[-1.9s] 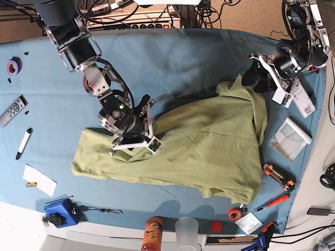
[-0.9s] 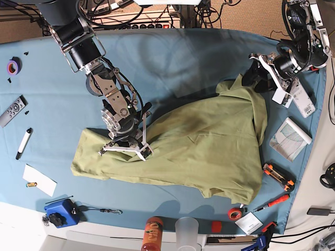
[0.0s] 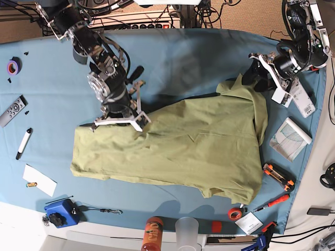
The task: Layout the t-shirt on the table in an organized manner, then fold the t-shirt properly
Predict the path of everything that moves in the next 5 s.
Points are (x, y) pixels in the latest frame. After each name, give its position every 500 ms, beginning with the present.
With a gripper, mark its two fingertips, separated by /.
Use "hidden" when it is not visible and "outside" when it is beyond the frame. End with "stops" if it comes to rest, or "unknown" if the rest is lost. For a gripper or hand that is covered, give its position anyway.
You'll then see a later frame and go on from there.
olive green t-shirt: (184, 143) (179, 140) (176, 138) (175, 137) (174, 135) (173, 133) (174, 131) (176, 129) (178, 127) stops
robot's left gripper: (256, 92)/(245, 87) (257, 86)/(245, 81) (253, 87)/(241, 83) (252, 91)/(240, 88) (246, 84)/(240, 83) (252, 87)/(251, 87) (258, 72)/(257, 72) (272, 71)/(271, 71) stops
robot's right gripper: (123, 119)/(123, 119) (125, 96)/(124, 97) (110, 83)/(110, 84) (102, 83)/(102, 84) (97, 84)/(96, 84) (85, 81)/(85, 82) (86, 48)/(86, 49) (69, 55)/(69, 55) (68, 42)/(58, 50) (66, 79)/(54, 84) (86, 64)/(76, 66)

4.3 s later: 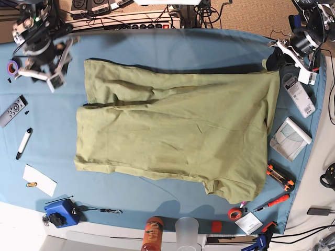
olive green t-shirt: (179, 126) (179, 126) (179, 126) (179, 126) (179, 126) (176, 119) (173, 111) (171, 112) (170, 120) (171, 125) (172, 128)
robot's left gripper: (272, 72)/(271, 72) (272, 71)/(271, 71) (272, 71)/(271, 71) (272, 71)/(271, 71) (272, 72)/(271, 71) (271, 71)/(271, 71) (270, 60)/(270, 60) (270, 64)/(270, 64) (266, 82)/(265, 82) (262, 106)/(262, 106) (249, 128)/(249, 128)
robot's right gripper: (63, 66)/(51, 73) (81, 70)/(70, 73) (88, 59)/(79, 62) (97, 62)/(88, 64) (97, 68)/(96, 68) (75, 63)/(74, 64) (60, 61)/(59, 61) (57, 67)/(56, 67) (52, 72)/(51, 73) (58, 91)/(56, 91) (69, 105)/(68, 105)

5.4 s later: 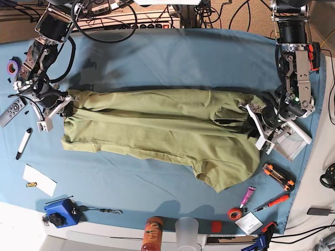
olive green t-shirt: (174, 129) (174, 129) (174, 129) (174, 129) (174, 129) (174, 129) (173, 129) (173, 129) (167, 126) (155, 123) (153, 122)
robot's left gripper: (251, 138)/(245, 135) (260, 150)/(247, 146) (303, 116)/(291, 115) (311, 107)/(300, 107) (304, 106)/(292, 106) (274, 106)/(262, 104) (269, 108)/(259, 107) (260, 103)/(259, 103) (264, 103)/(263, 103) (271, 104)/(270, 104) (265, 100)/(256, 100)
robot's right gripper: (72, 110)/(70, 110) (55, 127)/(48, 127) (49, 90)/(41, 90) (67, 89)/(60, 88) (81, 99)/(75, 97) (81, 98)/(75, 96) (81, 98)/(75, 96) (78, 95)/(78, 95) (63, 94)/(62, 94) (48, 95)/(47, 94) (48, 93)/(47, 93)

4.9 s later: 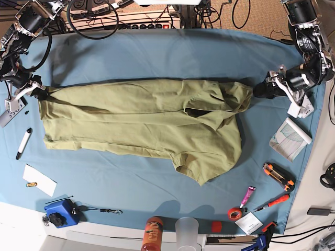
robot's left gripper: (265, 99)/(257, 99) (243, 96)/(235, 94) (230, 93)/(229, 93) (249, 94)/(248, 94) (252, 96)/(244, 95) (262, 127)/(250, 123) (273, 151)/(259, 146) (270, 156)/(257, 151) (235, 174)/(223, 167) (226, 179)/(215, 173) (214, 171)/(206, 166)
robot's right gripper: (48, 93)/(47, 93) (49, 92)/(48, 92) (49, 92)/(49, 91) (43, 91)/(42, 91) (42, 99)/(38, 98) (11, 111)/(7, 109) (26, 133)/(19, 132) (39, 137)/(33, 135) (56, 132)/(50, 131) (57, 128)/(51, 126) (56, 127)/(52, 126)

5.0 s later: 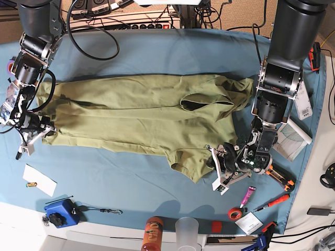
olive green t-shirt: (148, 119) (148, 120) (149, 119) (150, 112) (148, 105) (149, 97) (149, 98) (149, 98) stops
robot's left gripper: (214, 171)/(206, 166) (211, 175)/(210, 175) (211, 167)/(211, 167) (218, 156)/(218, 156) (217, 118)/(217, 118) (227, 99)/(227, 99) (226, 100)/(225, 99) (226, 105)/(215, 96) (294, 123)/(279, 117) (301, 116)/(286, 110) (300, 116)/(286, 111)
robot's right gripper: (56, 127)/(52, 126) (57, 132)/(57, 131) (60, 137)/(59, 137) (45, 113)/(45, 113) (45, 103)/(44, 103) (43, 87)/(43, 87) (45, 92)/(45, 92) (34, 104)/(29, 103) (25, 111)/(25, 111) (29, 107)/(21, 105) (49, 92)/(44, 88)

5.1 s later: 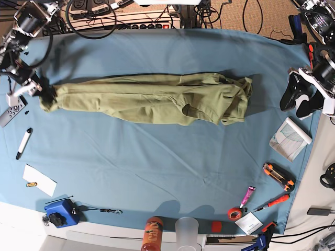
olive green t-shirt: (152, 98) (149, 99) (141, 100) (142, 100) (150, 100) (158, 100) (158, 100) (158, 100) (159, 100) (161, 99) (162, 98)
robot's left gripper: (300, 117)/(285, 111) (300, 117)/(285, 111) (268, 109)/(254, 102) (297, 106)/(281, 103) (322, 104)/(307, 104) (322, 104)/(307, 104) (322, 104)/(307, 104) (284, 110)/(269, 107) (241, 102)/(226, 97) (218, 95)/(205, 93) (221, 96)/(220, 96)
robot's right gripper: (56, 95)/(51, 91) (66, 104)/(65, 103) (35, 117)/(33, 117) (71, 109)/(69, 111) (106, 105)/(103, 107) (138, 97)/(132, 106) (125, 112)/(119, 120) (101, 105)/(101, 105) (113, 99)/(113, 99) (113, 98)/(113, 99) (117, 118)/(117, 118)

